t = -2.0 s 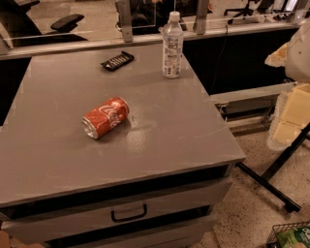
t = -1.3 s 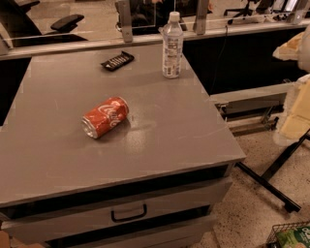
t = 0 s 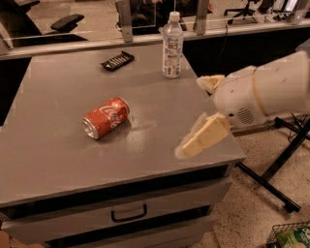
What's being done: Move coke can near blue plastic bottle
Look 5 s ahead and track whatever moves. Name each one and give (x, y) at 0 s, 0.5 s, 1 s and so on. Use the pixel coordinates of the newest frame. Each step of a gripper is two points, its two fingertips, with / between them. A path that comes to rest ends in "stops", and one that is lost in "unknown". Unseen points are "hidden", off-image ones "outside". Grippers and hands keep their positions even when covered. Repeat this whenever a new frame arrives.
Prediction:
robot gripper: (178, 155)/(198, 81) (166, 159)/(188, 90) (153, 159)/(177, 92) (139, 155)/(166, 91) (125, 152)/(154, 91) (119, 143)/(150, 85) (117, 134)/(147, 77) (116, 131)/(142, 76) (112, 129)/(134, 76) (109, 127)/(126, 76) (107, 125)/(119, 81)

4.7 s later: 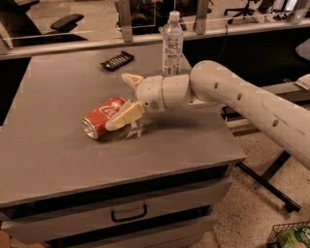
red coke can: (105, 118) (104, 116) (103, 114) (97, 114) (104, 115) (117, 114) (135, 109) (151, 103) (155, 98) (156, 94) (156, 90)
robot gripper: (108, 126)/(123, 76) (107, 125)/(116, 83) (107, 124)/(110, 90) (106, 118)/(108, 94) (114, 117)/(117, 95) (126, 116)/(133, 97) (140, 110)/(153, 94) (153, 104)/(169, 89) (155, 100)/(173, 87) (155, 97)/(174, 86) (154, 94)/(175, 85)

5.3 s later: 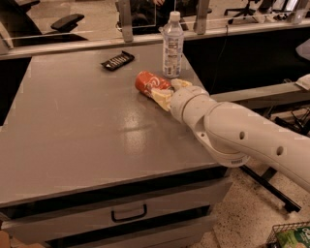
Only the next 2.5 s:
red coke can: (155, 86) (154, 82) (155, 79) stops
robot gripper: (152, 91)/(172, 81) (151, 86)/(171, 77) (152, 83)/(172, 75) (151, 84)/(178, 73) (148, 92)/(191, 74) (144, 100)/(203, 74)

